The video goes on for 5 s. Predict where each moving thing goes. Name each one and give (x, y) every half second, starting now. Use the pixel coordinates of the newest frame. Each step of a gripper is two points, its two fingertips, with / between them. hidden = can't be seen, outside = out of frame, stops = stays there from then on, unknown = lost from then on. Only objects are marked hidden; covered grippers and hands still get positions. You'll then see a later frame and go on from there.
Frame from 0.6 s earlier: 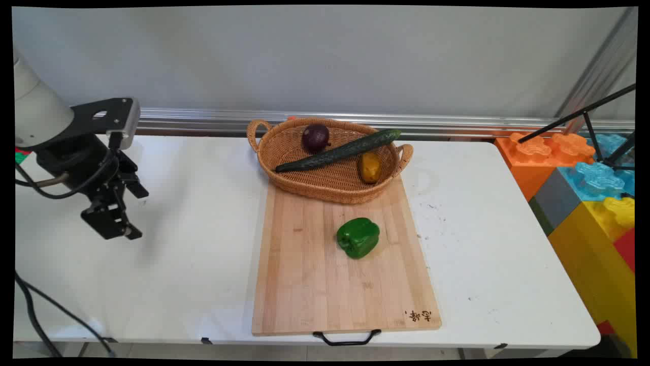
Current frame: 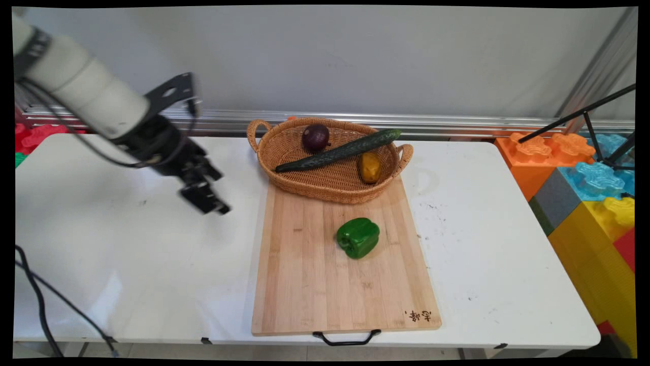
long green cucumber: (339, 153) (339, 153) (339, 153) (339, 153) (339, 153) (339, 153) (339, 153) (341, 150) (347, 137) (353, 140) (353, 205)
robot gripper: (224, 210)/(217, 177) (263, 190)/(255, 161) (301, 170)/(293, 145) (333, 154)/(324, 133) (336, 159)/(328, 137) (339, 160)/(331, 140) (343, 161)/(335, 144) (344, 157)/(337, 143) (351, 146)/(345, 130) (360, 151)/(353, 132) (364, 217)/(357, 195)

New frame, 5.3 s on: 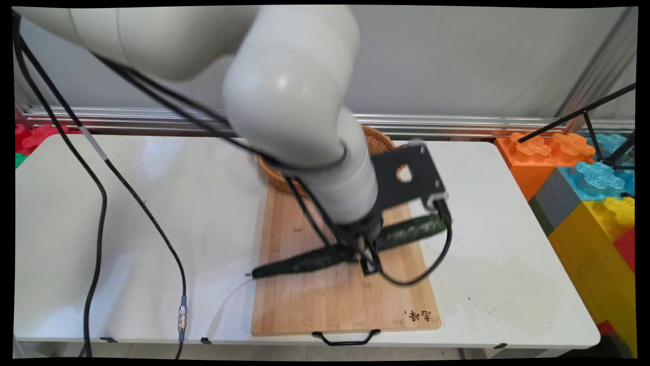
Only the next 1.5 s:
long green cucumber: (352, 248) (348, 265) (347, 277) (349, 281)
robot gripper: (367, 260)/(360, 237) (365, 276)/(358, 253) (367, 288)/(359, 263) (374, 293)/(363, 263)

